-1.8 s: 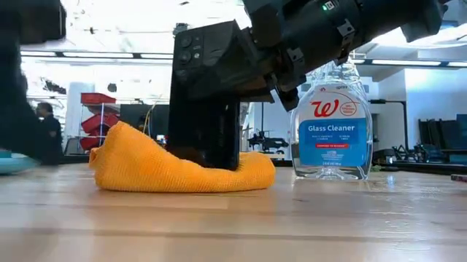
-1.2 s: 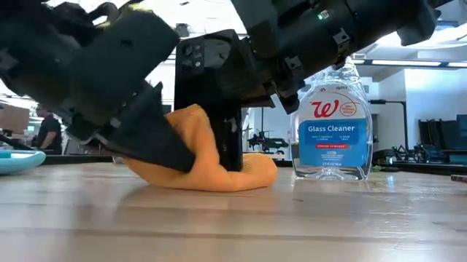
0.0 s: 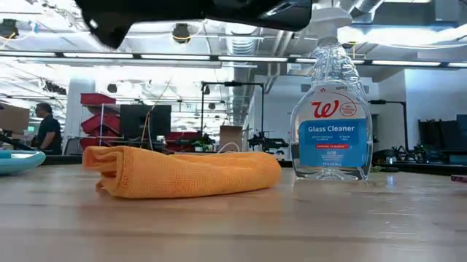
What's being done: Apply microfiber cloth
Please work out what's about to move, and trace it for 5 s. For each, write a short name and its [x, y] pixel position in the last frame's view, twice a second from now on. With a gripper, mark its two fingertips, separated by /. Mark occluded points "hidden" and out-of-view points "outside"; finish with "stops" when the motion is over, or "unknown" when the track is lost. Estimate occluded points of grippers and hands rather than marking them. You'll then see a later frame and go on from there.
black smartphone: [255, 6] [250, 4] [240, 2] [234, 3] [184, 15] hidden hidden hidden hidden [211, 27] [133, 59]
left gripper: [223, 1]/[213, 13] [215, 0]/[208, 6] outside outside [171, 1]/[162, 11] outside outside outside outside [127, 23]/[112, 34] [129, 11]/[121, 20]
right gripper: outside outside outside outside outside outside outside outside outside [263, 31]/[258, 12] [208, 43]/[205, 25]

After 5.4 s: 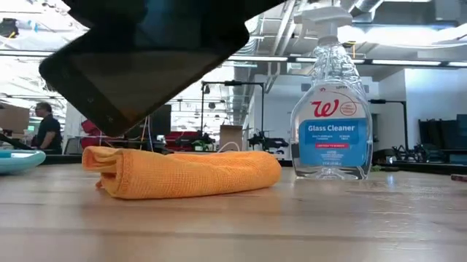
orange microfiber cloth: [181, 172] [181, 172] [181, 172] [181, 172] [181, 173] [186, 126] [178, 62] [176, 59] [178, 72] [181, 85] [222, 105]
black smartphone: [144, 52] [133, 58] [121, 63] [86, 54] [70, 60] [76, 65] [84, 43] [100, 35] [116, 31] [124, 33] [102, 61]
left gripper: [137, 25]/[130, 35] [131, 29]/[122, 38] [125, 33]/[114, 41] [92, 28]/[83, 36] [74, 36]/[67, 44] [80, 39]/[73, 48] [88, 19]/[80, 28] [102, 11]/[94, 20] [117, 8]/[110, 16] [126, 8]/[118, 17] [111, 29]/[103, 38]
right gripper: [196, 35]/[200, 23] [214, 31]/[219, 21] [233, 28]/[239, 20] [187, 79]/[194, 83] [165, 146]/[174, 152] [175, 79]/[189, 86] outside outside outside [143, 21]/[160, 28] [181, 48]/[196, 54]

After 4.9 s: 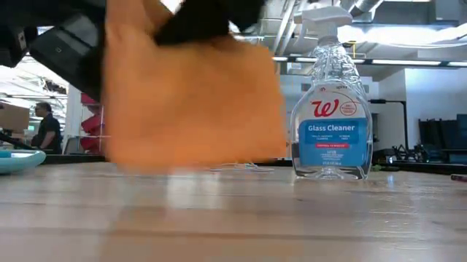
orange microfiber cloth: [192, 98] [343, 132] [412, 82] [411, 77] [411, 73] [418, 53] [401, 109] [379, 171] [374, 186] [358, 197] [329, 201]
black smartphone: [98, 55] [117, 82] [119, 142] [113, 154] [107, 167] [103, 177] stops
left gripper: [108, 23]/[101, 33] [122, 49]/[112, 61] [125, 119]/[114, 127] [123, 108]/[113, 120] [121, 98]/[113, 114] [120, 90]/[113, 109] [121, 88]/[114, 108] [121, 88]/[114, 107] [122, 86]/[115, 106] stops
right gripper: [156, 39]/[171, 45] [282, 84]/[298, 92] [382, 17]/[396, 29] [377, 23]/[390, 33] [372, 28]/[385, 37] [368, 32]/[381, 41] [320, 150]/[333, 151] [335, 81]/[345, 80] [397, 119]/[384, 112] [356, 131]/[351, 129] [291, 137]/[302, 141]

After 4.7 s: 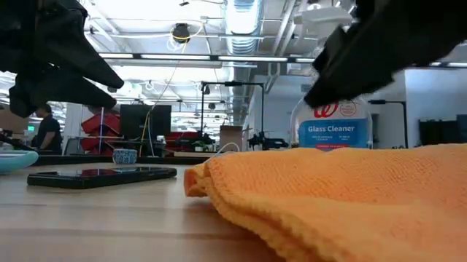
orange microfiber cloth: [350, 199] [315, 203] stops
left gripper: [123, 84]/[115, 106] [123, 84]/[115, 106] outside outside [134, 41]/[129, 44] [131, 52]/[127, 55] [127, 52]/[123, 56] [123, 52]/[120, 56] stops
right gripper: [306, 101]/[315, 105] [281, 162]/[293, 164] outside outside [410, 47]/[417, 51] [382, 44]/[388, 48] [384, 47]/[389, 51] [385, 50]/[390, 54] [380, 57]/[386, 60] [369, 68]/[374, 71] [367, 71]/[372, 74]

